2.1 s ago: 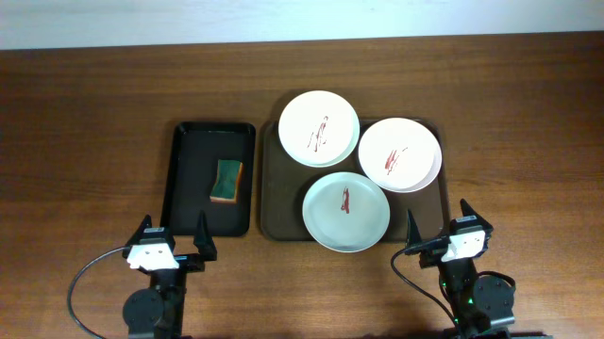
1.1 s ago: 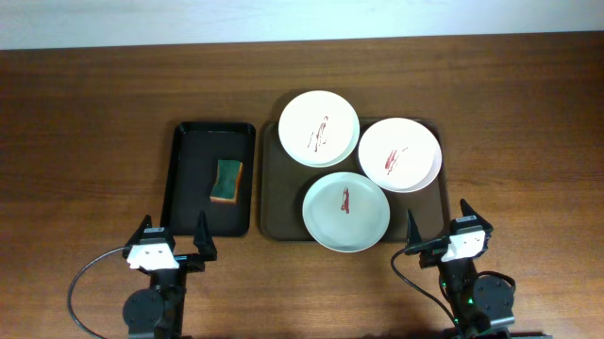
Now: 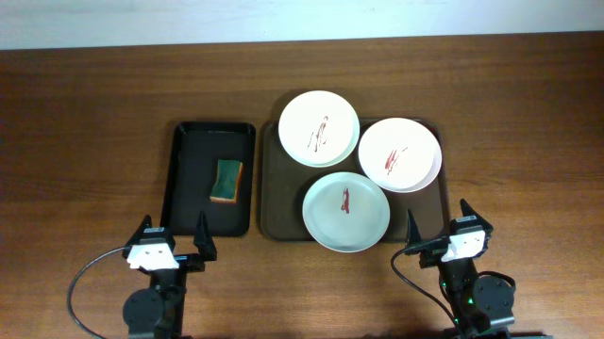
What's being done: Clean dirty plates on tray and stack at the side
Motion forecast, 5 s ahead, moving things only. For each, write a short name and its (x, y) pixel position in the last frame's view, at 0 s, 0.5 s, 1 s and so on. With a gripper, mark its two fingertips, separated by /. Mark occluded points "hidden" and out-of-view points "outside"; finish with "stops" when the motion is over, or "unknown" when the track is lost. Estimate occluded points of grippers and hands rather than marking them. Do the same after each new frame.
robot's left gripper: (151, 217)/(201, 213) (149, 216)/(200, 211) (149, 193)/(199, 187) (148, 176)/(199, 169) (152, 167)/(202, 162) (201, 168)/(238, 173) (220, 180)/(240, 183) (228, 178)/(228, 178) (225, 184)/(225, 184) stops
robot's right gripper: (410, 211)/(459, 202) (410, 211)/(459, 202) (410, 218)/(459, 207) (414, 210)/(465, 202) (401, 198)/(449, 189) (394, 199)/(439, 192) (393, 200)/(439, 192) (390, 202)/(433, 196) (384, 213)/(402, 211) (382, 213)/(388, 213) (382, 214)/(383, 214)

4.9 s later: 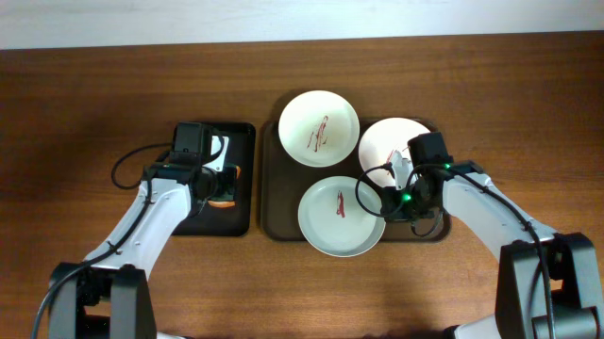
green and orange sponge: (225, 186) (224, 173) (220, 121) (219, 117) (225, 146) (235, 178) (245, 183) (256, 176) (292, 170) (330, 195) (343, 210)
robot's left gripper: (225, 185)/(225, 185) (224, 182)/(224, 182) (212, 119)/(212, 119) (211, 116)/(211, 116) (224, 153)/(224, 153) (234, 180)/(234, 180) (252, 182)/(252, 182) (247, 169)/(247, 169) (298, 167)/(298, 167) (345, 195)/(345, 195) (346, 212)/(346, 212)

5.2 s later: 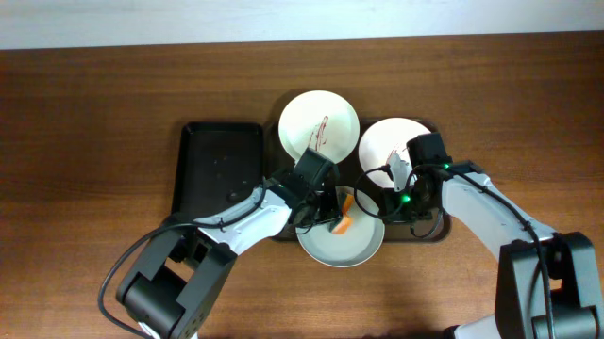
green and orange sponge: (342, 213) (330, 195) (335, 192) (347, 209) (335, 208) (299, 203) (258, 198) (234, 195) stops
pale blue plate: (341, 226) (339, 223) (339, 221) (340, 221) (340, 221) (342, 218) (344, 215) (353, 201) (359, 168) (360, 147) (378, 148)
robot's left gripper: (337, 214)/(337, 214) (317, 195)/(317, 195) (329, 189)/(329, 189) (352, 210)/(352, 210) (336, 212)/(336, 212) (287, 187)/(287, 187) (232, 184)/(232, 184) (234, 192)/(234, 192) stops
robot's right gripper: (381, 216)/(381, 216) (380, 216)/(381, 216) (381, 216)/(381, 216) (381, 216)/(381, 216) (381, 216)/(381, 216) (376, 219)/(388, 219) (382, 219)/(382, 219) (405, 179)/(405, 179) (383, 160)/(383, 160) (389, 138)/(389, 138) (398, 145)/(398, 145)

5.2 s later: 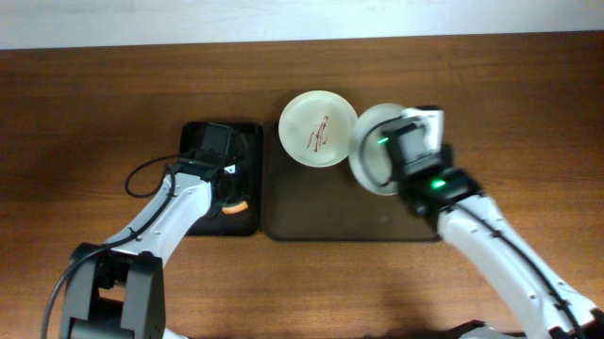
green and orange sponge: (234, 195) (234, 195) (234, 195) (234, 195) (234, 195) (234, 195) (237, 186) (309, 164) (353, 173) (384, 186) (386, 194)
pale blue plate: (385, 149) (466, 162) (499, 170) stops
pale pink plate: hidden (400, 154) (400, 154) (400, 154) (400, 154) (386, 181) (386, 190) stops
cream white plate: (319, 129) (319, 129) (319, 129) (319, 129) (319, 129) (307, 130) stops
robot's left gripper: (234, 191)/(234, 191) (234, 191)/(234, 191) (234, 191)/(234, 191) (234, 191)/(234, 191) (234, 191)/(234, 191) (234, 191)/(234, 191) (237, 181)/(237, 181) (307, 161)/(307, 161) (368, 163)/(368, 163) (391, 187)/(391, 187) (386, 193)/(386, 193)
robot's right gripper: (430, 148)/(430, 148) (538, 183)/(538, 183) (526, 183)/(533, 193) (410, 164)/(425, 170) (420, 180)/(437, 188) (424, 200)/(424, 201) (421, 198)/(426, 200) (423, 202)/(423, 202) stops

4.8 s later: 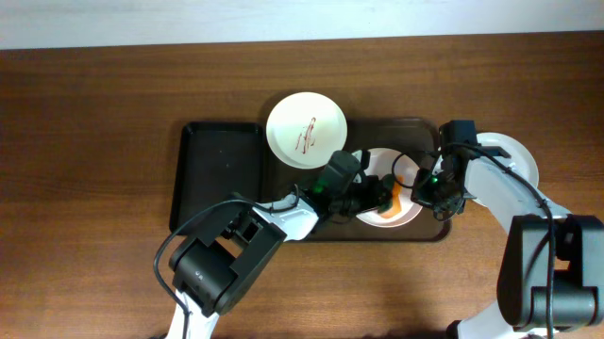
green and orange sponge: (390, 197) (380, 190) (391, 192) (387, 187) (369, 174) (336, 168) (256, 174) (240, 180) (230, 184) stops
pale pink plate: (383, 187) (384, 186) (384, 188) (384, 188) (382, 189) (380, 190) (377, 193) (393, 178) (412, 165) (436, 155) (466, 153)
robot's left gripper: (392, 195)/(392, 195) (380, 186)/(380, 186) (387, 178)/(387, 178) (392, 191)/(392, 191) (364, 175)/(364, 175) (331, 170)/(331, 170) (256, 168)/(256, 168) (233, 169)/(233, 169) (232, 180)/(232, 180) stops
robot's right gripper: (421, 203)/(422, 203) (421, 204)/(421, 204) (421, 205)/(421, 205) (421, 205)/(421, 205) (420, 205)/(420, 205) (417, 206)/(423, 208) (416, 204)/(416, 204) (448, 172)/(448, 172) (440, 151)/(440, 151) (438, 139)/(438, 139) (531, 175)/(531, 175)

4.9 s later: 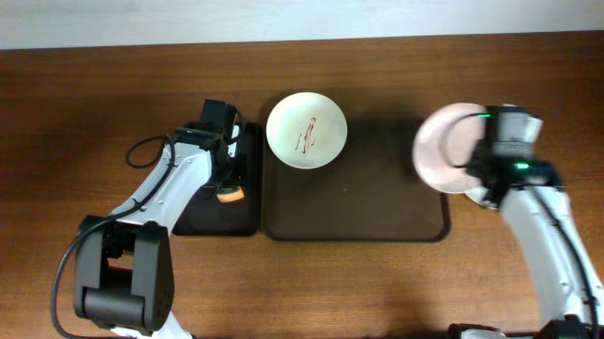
green and orange sponge: (230, 186) (230, 186) (230, 186) (230, 186) (236, 185) (262, 178) (289, 170) (329, 186) (342, 201) (337, 204) (332, 206)
pale pink plate: (456, 148) (506, 171) (496, 170) stops
cream white plate: (307, 130) (307, 130) (307, 130) (307, 130) (316, 140) (321, 164) (326, 188) (325, 189) (323, 192) stops
robot's left gripper: (232, 180)/(232, 180) (232, 180)/(232, 180) (232, 180)/(232, 180) (232, 180)/(232, 180) (232, 181)/(232, 181) (233, 181)/(233, 181) (290, 168)/(290, 168) (336, 189)/(336, 189) (344, 200)/(344, 200) (337, 200)/(337, 200) (324, 203)/(324, 203)
robot's right gripper: (506, 163)/(506, 163) (538, 188)/(544, 195) (411, 137)/(434, 142) (341, 145)/(362, 144) (344, 150)/(349, 150) (361, 179)/(361, 179) (363, 182)/(364, 182) (363, 182)/(364, 182) (362, 183)/(366, 183) (359, 187)/(368, 188) (359, 189)/(363, 190)

